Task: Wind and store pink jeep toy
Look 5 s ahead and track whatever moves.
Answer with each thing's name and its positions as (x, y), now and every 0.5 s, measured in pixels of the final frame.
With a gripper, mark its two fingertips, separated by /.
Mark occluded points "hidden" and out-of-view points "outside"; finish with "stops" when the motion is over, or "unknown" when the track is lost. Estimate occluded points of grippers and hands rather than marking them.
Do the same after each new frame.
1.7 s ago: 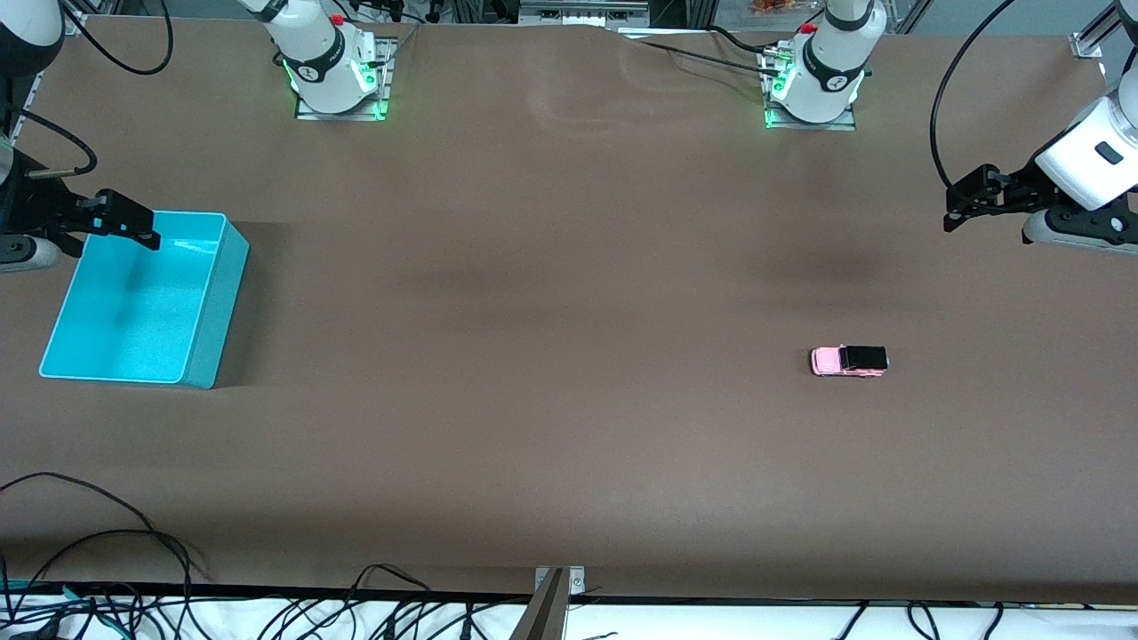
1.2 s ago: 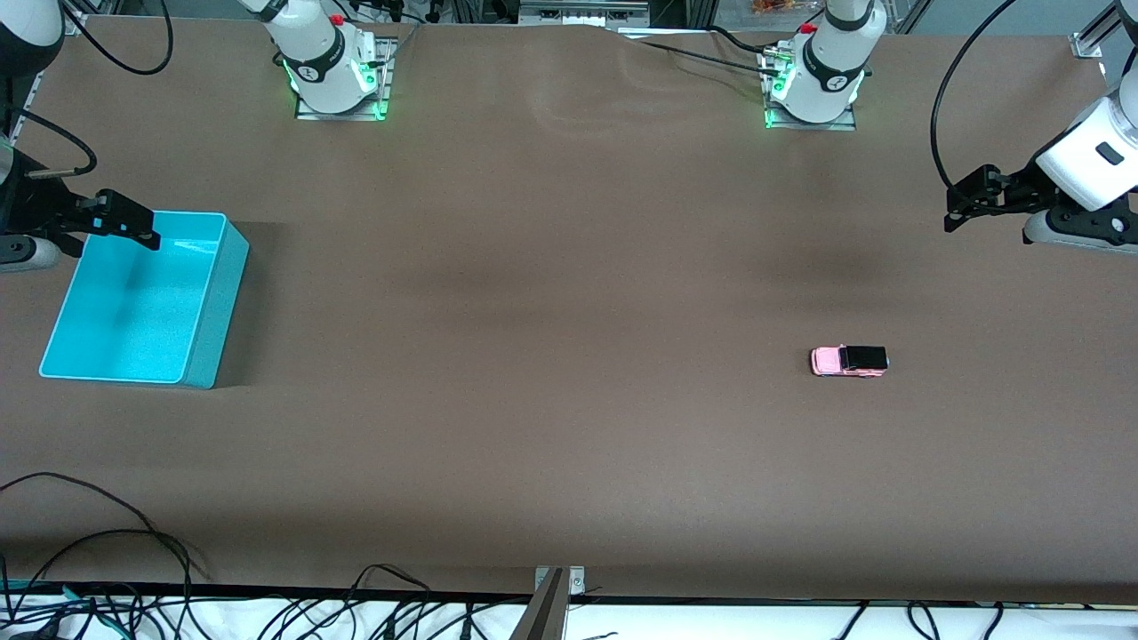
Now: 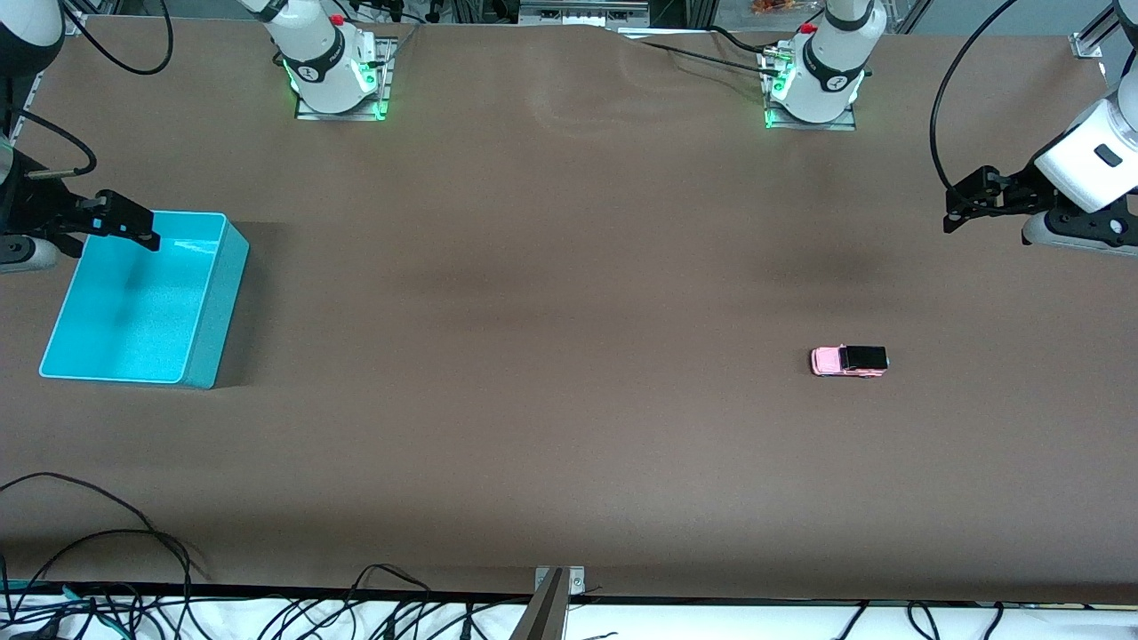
robot's left gripper: (949, 225)/(1020, 237) (949, 225)/(1020, 237) (948, 225)/(1019, 237) (950, 225)/(1021, 237) (951, 225)/(1022, 237) (951, 226)/(1022, 237) (951, 225)/(1022, 236) (953, 219)/(1024, 231) (973, 213)/(1043, 222) (950, 224)/(1013, 248) (918, 266)/(968, 304)

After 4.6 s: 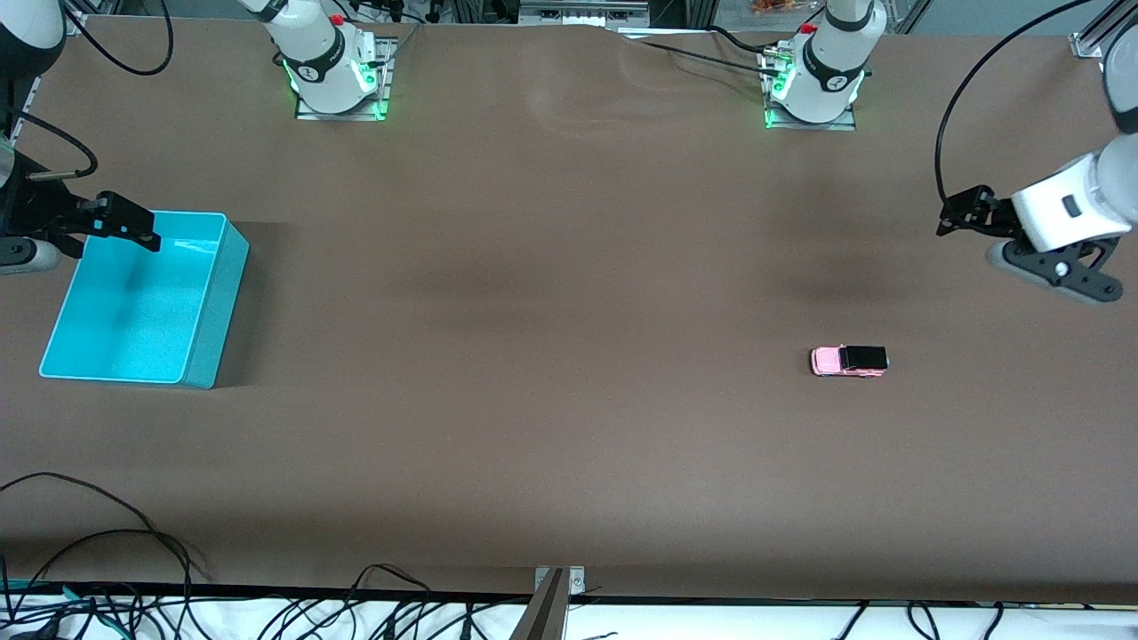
robot's left gripper: (942, 229)/(1003, 256) (914, 272)/(962, 312) (904, 307)/(939, 355) (879, 328)/(903, 375) (868, 340)/(885, 387) (849, 343)/(861, 387) (841, 346)/(850, 387) (843, 355)/(848, 379) (838, 353)/(841, 377) (834, 352)/(836, 376) (845, 352)/(847, 376)

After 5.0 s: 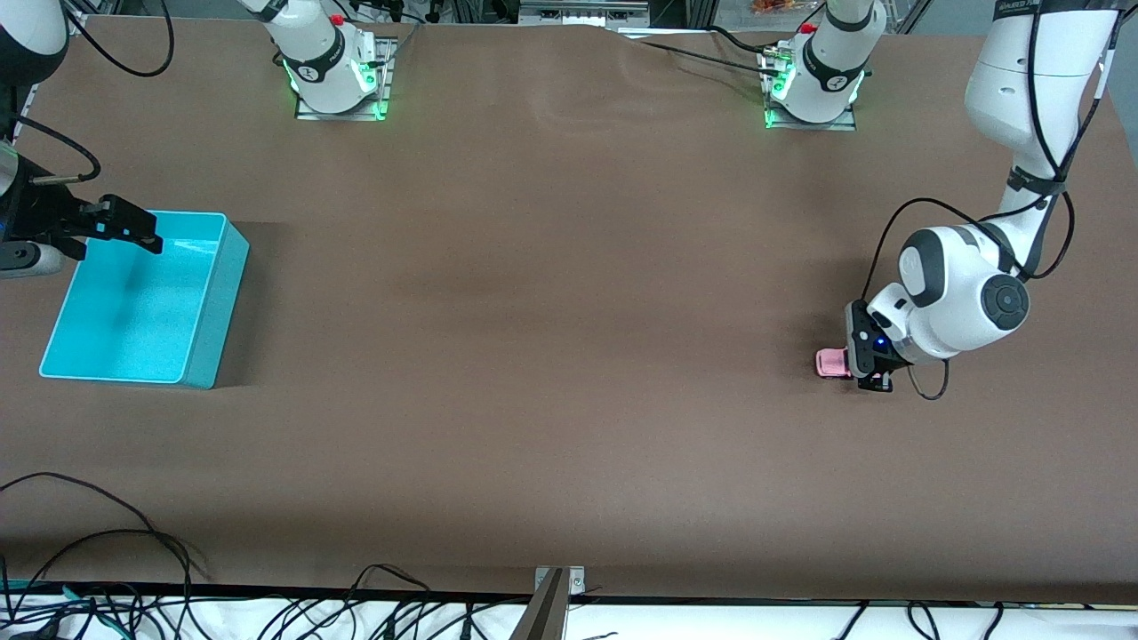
pink toy jeep: (855, 363) (889, 362) (920, 362) (943, 363) (963, 363) (974, 363) (977, 363) (970, 362) (929, 360) (832, 355) (683, 346)
robot's left gripper: (845, 352)/(847, 376) (880, 353)/(883, 377) (911, 353)/(914, 376) (930, 354)/(934, 377) (954, 354)/(958, 378) (964, 355)/(969, 378) (967, 355)/(972, 378) (964, 343)/(970, 384) (995, 342)/(1005, 389) (1030, 331)/(1052, 383) (1017, 332)/(1046, 388)

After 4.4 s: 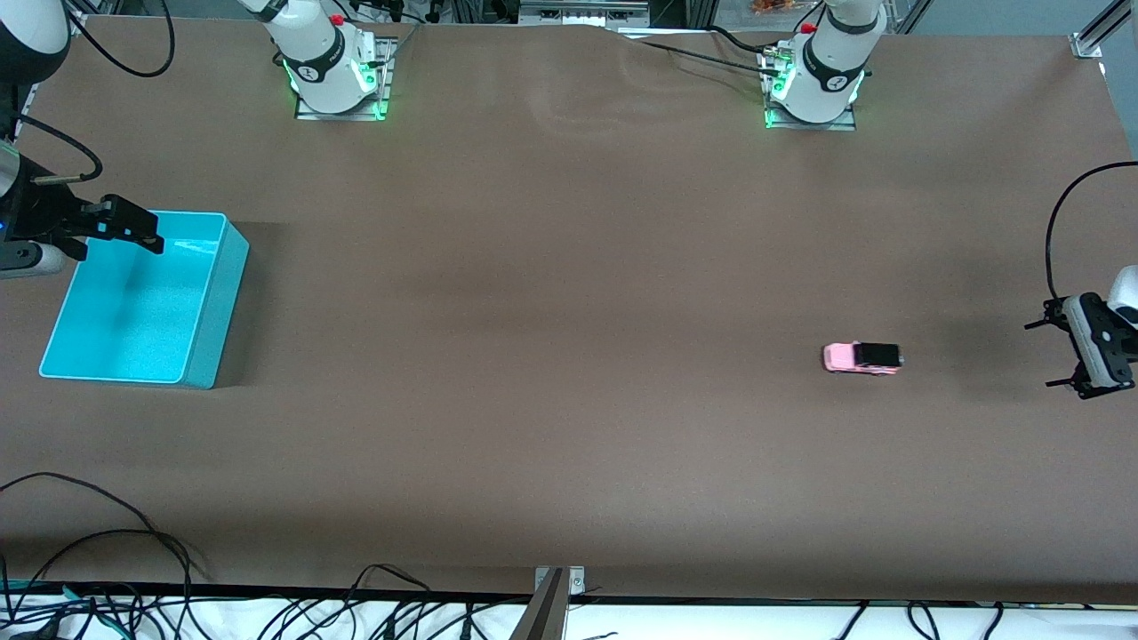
pink toy jeep: (862, 357) (713, 348) (563, 338) (401, 325) (271, 314) stops
robot's left gripper: (1028, 331)/(1047, 383) (1025, 334)/(1054, 388) (990, 322)/(1030, 378) (943, 295)/(996, 342) (932, 259)/(1000, 287) (949, 224)/(1020, 243) (954, 215)/(1025, 232) (974, 215)/(1048, 231) stops
robot's right gripper: (88, 253)/(157, 246) (88, 253)/(157, 247) (92, 253)/(160, 250) (101, 257)/(168, 254) (129, 266)/(193, 262) (184, 283)/(239, 288) (226, 287)/(274, 298) (254, 282)/(284, 311) (243, 289)/(254, 329) (255, 291)/(259, 332) (258, 303)/(261, 328)

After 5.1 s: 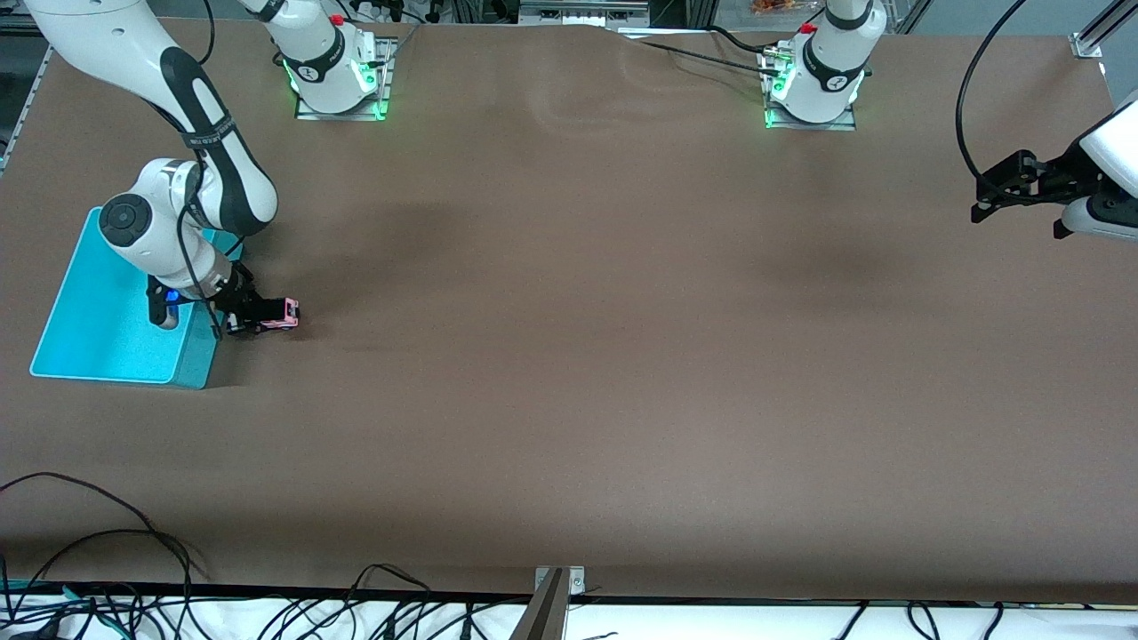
pink toy jeep: (265, 313) (250, 302) (236, 292) (205, 284) (170, 277) (143, 272) (149, 274) stops
robot's right gripper: (258, 303)/(261, 328) (262, 307)/(265, 331) (235, 286)/(252, 307) (137, 270)/(167, 280) (114, 264)/(146, 267) (129, 271)/(159, 274) (134, 272)/(164, 274) (124, 273)/(173, 276) (81, 247)/(139, 253) (62, 225)/(126, 239) (107, 212)/(164, 224)

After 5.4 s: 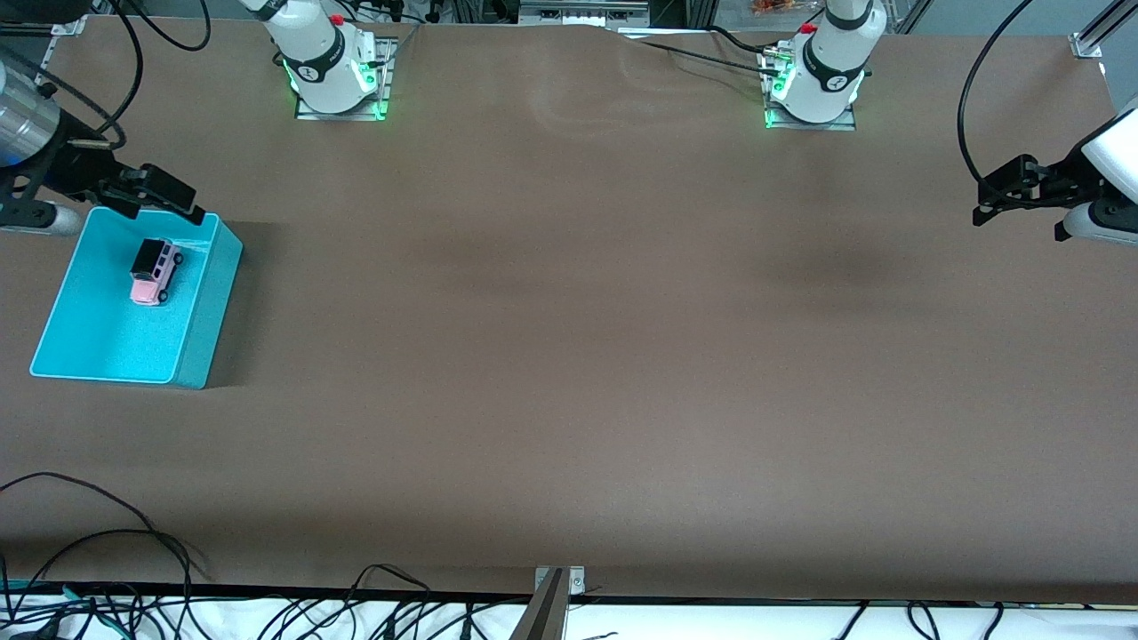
robot's right gripper: (138, 213)/(197, 218) (131, 221)/(196, 214) (127, 221)/(192, 214) (115, 223)/(183, 216) (111, 232)/(178, 225) (100, 233)/(170, 228) stops

